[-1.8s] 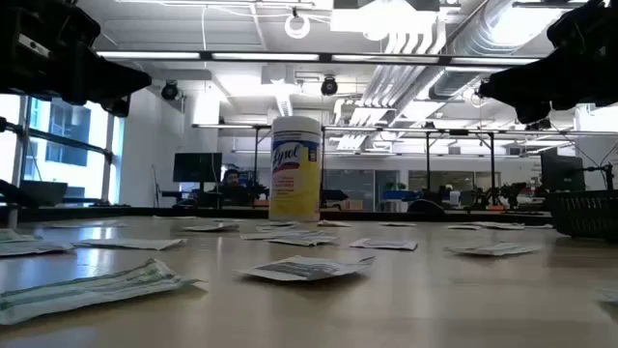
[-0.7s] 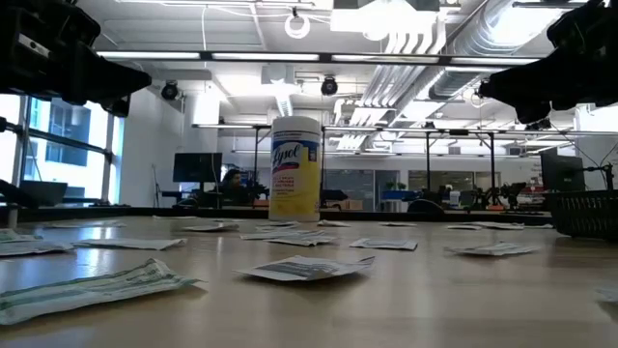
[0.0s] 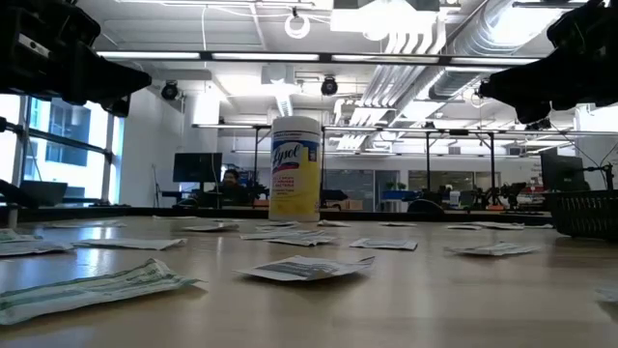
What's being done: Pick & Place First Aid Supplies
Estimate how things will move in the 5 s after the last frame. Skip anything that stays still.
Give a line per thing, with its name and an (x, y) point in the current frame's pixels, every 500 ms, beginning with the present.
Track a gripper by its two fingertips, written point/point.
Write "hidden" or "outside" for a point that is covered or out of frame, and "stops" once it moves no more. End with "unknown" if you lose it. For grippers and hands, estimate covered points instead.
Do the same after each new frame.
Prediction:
robot's right gripper: (489, 81)/(480, 89) (489, 81)/(480, 89) (489, 81)/(480, 89) (489, 81)/(480, 89) (489, 81)/(480, 89) (489, 81)/(480, 87) (489, 82)/(480, 89) (489, 78)/(480, 85) (488, 60)/(480, 72) (467, 48)/(460, 61) (448, 76)/(442, 89)

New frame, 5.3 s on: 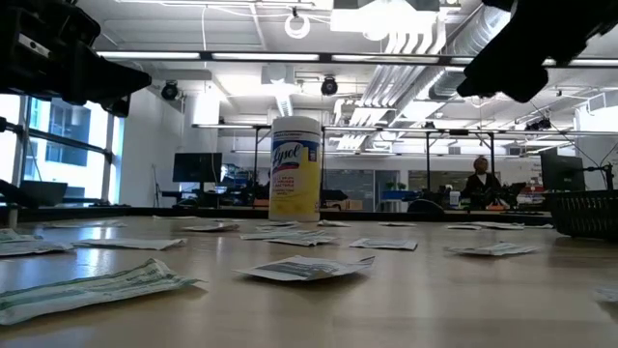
white bandage packet: (492, 249) (492, 249) (492, 249) (492, 249) (492, 250) (489, 250) (496, 248) (518, 190) (578, 155) hidden hidden
robot's right gripper: (466, 73)/(460, 90) (507, 139)/(512, 149) (492, 215)/(505, 216) (459, 207)/(473, 213) (471, 247)/(480, 242) (473, 252)/(478, 250) (481, 272)/(481, 272) (492, 159)/(492, 159) (584, 123)/(584, 123) outside outside

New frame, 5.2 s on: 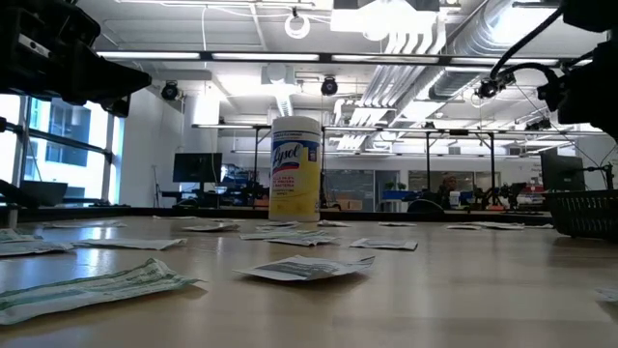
robot's right gripper: outside (616, 138)/outside outside outside outside outside outside outside outside outside outside

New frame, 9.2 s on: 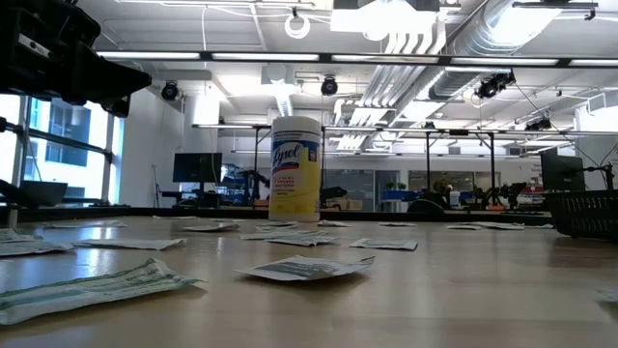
robot's right gripper: outside outside outside outside outside outside outside outside outside outside (514, 137)/(529, 131)

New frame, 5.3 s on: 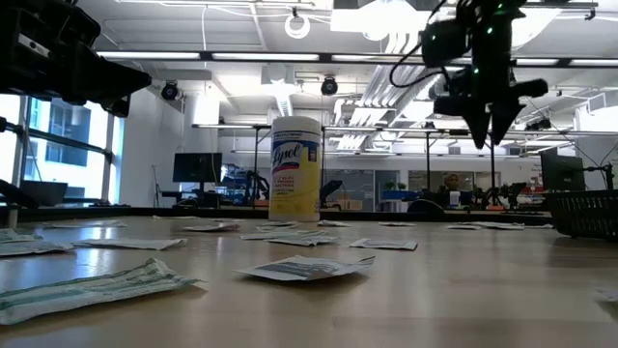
thin white bandage packet: (479, 224) (479, 224) (479, 224) (478, 224) (477, 224) (472, 224) (464, 219) (458, 170) (528, 152) (602, 148) (611, 155)
robot's right gripper: (479, 151)/(494, 147) (460, 188)/(474, 186) (447, 188)/(463, 188) (443, 212)/(458, 213) (448, 228)/(460, 228) (449, 228)/(455, 228) (447, 224)/(447, 224) (433, 154)/(433, 154) (518, 123)/(518, 123) (586, 146)/(586, 146) (605, 153)/(605, 153)

